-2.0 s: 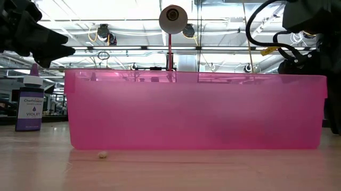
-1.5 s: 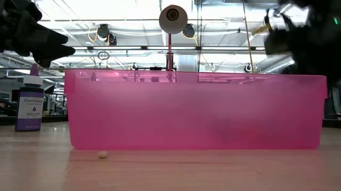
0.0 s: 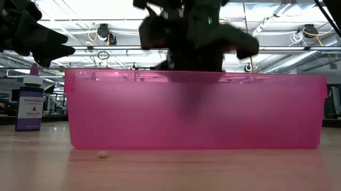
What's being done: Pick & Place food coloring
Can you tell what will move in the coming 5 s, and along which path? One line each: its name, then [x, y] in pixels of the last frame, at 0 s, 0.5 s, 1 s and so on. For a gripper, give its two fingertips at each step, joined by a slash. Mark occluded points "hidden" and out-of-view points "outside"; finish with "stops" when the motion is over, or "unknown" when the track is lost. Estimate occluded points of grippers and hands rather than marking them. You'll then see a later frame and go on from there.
robot's right gripper: [185, 118]/[182, 117] [185, 129]/[180, 128] [185, 128]/[179, 127] [218, 51]/[213, 57] outside/[340, 68] outside outside outside outside outside outside

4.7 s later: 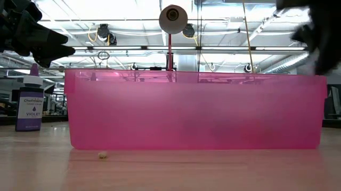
dark food coloring bottle: [316, 65] hidden [205, 69] [220, 113] [229, 128] [229, 132] [222, 135] [220, 135] [217, 135] [215, 135] [212, 135]
robot's right gripper: [317, 76]/[313, 77] outside [192, 42]/[191, 45] [222, 118]/[217, 118] [237, 131]/[231, 131] [245, 136]/[224, 136] [229, 57]/[213, 72] outside/[314, 23] outside outside outside/[331, 129]

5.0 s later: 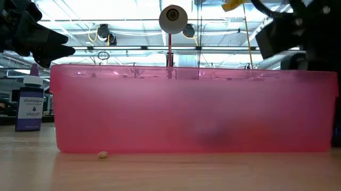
pink translucent plastic bin: [193, 109] [190, 109] [190, 109] [185, 110] [163, 110] stops
dark food coloring bottle: [212, 135] [206, 134] [206, 134] [202, 134] [184, 135] [189, 135] stops
blue food coloring bottle: [328, 137] [326, 137] [325, 137] [318, 135] [303, 60] [249, 42] [220, 42] [208, 46] [204, 47] [204, 51] [204, 54]
robot's left gripper: [77, 50]/[70, 39] [77, 50]/[70, 39] [77, 49]/[70, 39] [77, 49]/[70, 39] [77, 49]/[70, 39] [77, 49]/[70, 39] [78, 40]/[70, 25] [79, 52]/[71, 35] [157, 9]/outside [205, 35]/[205, 30] [216, 50]/[219, 47]
robot's right gripper: outside/[331, 129] outside/[328, 147] [334, 159]/[317, 150] [327, 149]/[322, 147] [322, 65]/[317, 68] [247, 47]/[243, 49] [221, 58]/[217, 58] [212, 53]/[208, 53] [205, 63]/[202, 63] [206, 66]/[203, 66] [204, 66]/[202, 66]

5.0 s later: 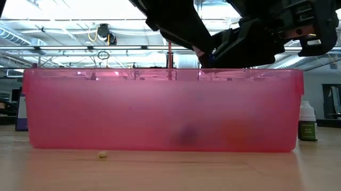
pink translucent plastic bin: [163, 110] [163, 110] [163, 110] [158, 110] [151, 109] [148, 109] stops
dark food coloring bottle: [188, 135] [188, 135] [188, 135] [182, 135] [176, 135] stops
blue food coloring bottle: [204, 54] [204, 54] [205, 54] [170, 76] [126, 104] [100, 122] stops
robot's left gripper: [216, 50]/[219, 47] [210, 56]/[211, 54] [212, 54]/[212, 53] [135, 61]/[133, 60] [104, 114]/[102, 114] [114, 122]/[112, 121] [144, 96]/[138, 87] [144, 25]/[126, 10] [123, 18]/[106, 2] [121, 21]/[103, 6] [121, 22]/[102, 8]
robot's right gripper: [204, 66]/[202, 66] [205, 65]/[202, 66] [205, 65]/[202, 66] [208, 65]/[200, 66] [207, 53]/[199, 55] [207, 54]/[199, 56] [218, 45]/[209, 48] [286, 63]/[275, 68] [304, 98]/[288, 99] [311, 127]/[293, 124] [303, 120]/[295, 119]

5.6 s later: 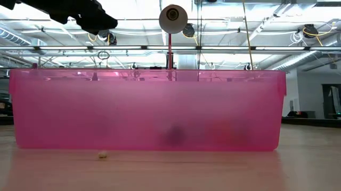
dark food coloring bottle: [175, 135] [175, 135] [175, 135] [177, 136] [183, 136] [187, 137] [191, 137] stops
green food coloring bottle: hidden [159, 44] [165, 81] [173, 114] [178, 124] [179, 128] stops
robot's right gripper: outside [163, 39]/[158, 41] [159, 83]/[152, 84] [179, 123]/[172, 123] [186, 134]/[171, 134] [188, 110]/[166, 110] outside outside outside [278, 19]/[272, 26] [271, 39]/[266, 44]

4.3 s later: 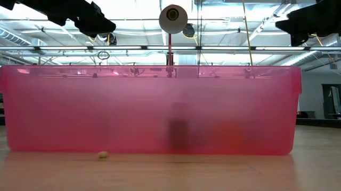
robot's left gripper: [120, 26]/[102, 11] [121, 25]/[104, 9] [124, 27]/[112, 13] [125, 44]/[126, 34] [113, 55]/[125, 49] [112, 96]/[126, 95] [104, 97]/[117, 98] [107, 97]/[120, 98] [102, 100]/[116, 101] [98, 106]/[112, 108] [104, 106]/[111, 108]
robot's right gripper: [288, 9]/[279, 17] [275, 29]/[269, 35] [269, 52]/[265, 56] [269, 51]/[264, 55] [268, 36]/[263, 41] stops

